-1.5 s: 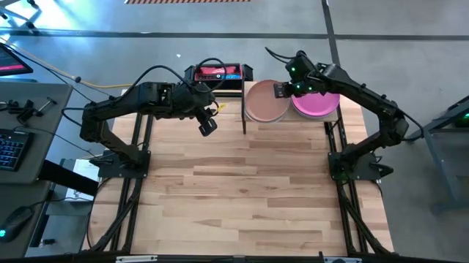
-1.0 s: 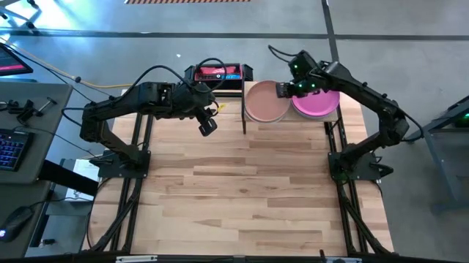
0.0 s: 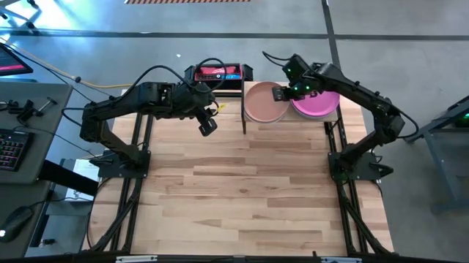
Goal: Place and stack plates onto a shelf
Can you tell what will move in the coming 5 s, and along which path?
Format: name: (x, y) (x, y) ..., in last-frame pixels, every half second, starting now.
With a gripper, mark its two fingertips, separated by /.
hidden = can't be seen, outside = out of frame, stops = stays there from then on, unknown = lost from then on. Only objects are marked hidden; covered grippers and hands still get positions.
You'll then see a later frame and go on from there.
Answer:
robot's left gripper: (212, 104)/(215, 109) (212, 104)/(215, 109) (212, 104)/(215, 109) (212, 104)/(215, 109) (212, 104)/(215, 109) (211, 102)/(215, 107) (203, 95)/(207, 101) (195, 90)/(200, 95) stops
robot's right gripper: (281, 99)/(287, 98) (286, 99)/(291, 98) (284, 104)/(289, 103) (282, 107)/(288, 106) (283, 107)/(289, 106) (270, 123)/(276, 121) (259, 129)/(264, 126) (263, 125)/(268, 123) (270, 118)/(276, 116) (269, 122)/(275, 120) (277, 98)/(283, 97)

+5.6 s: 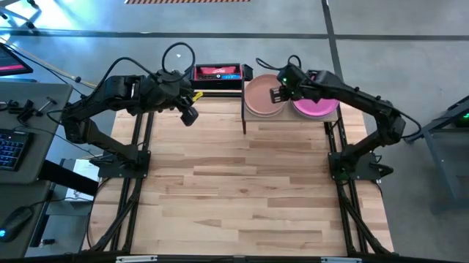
robot's left gripper: (195, 90)/(199, 96) (176, 96)/(180, 101) (171, 112)/(175, 117) (175, 125)/(177, 130) (181, 137)/(183, 142) (187, 150)/(187, 156) stops
robot's right gripper: (283, 92)/(289, 91) (286, 88)/(292, 86) (285, 87)/(291, 84) (267, 110)/(270, 105) (274, 126)/(275, 121) (277, 140)/(276, 135) (280, 147)/(278, 141) (282, 158)/(281, 153) (285, 166)/(283, 161) (286, 169)/(284, 164) (285, 164)/(284, 159)

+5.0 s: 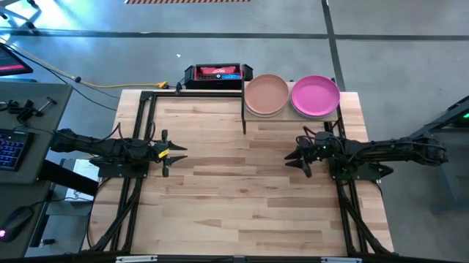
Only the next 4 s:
robot's right gripper: (285, 164)/(284, 159) (285, 163)/(284, 159) (291, 157)/(289, 151) (300, 161)/(297, 155) stops

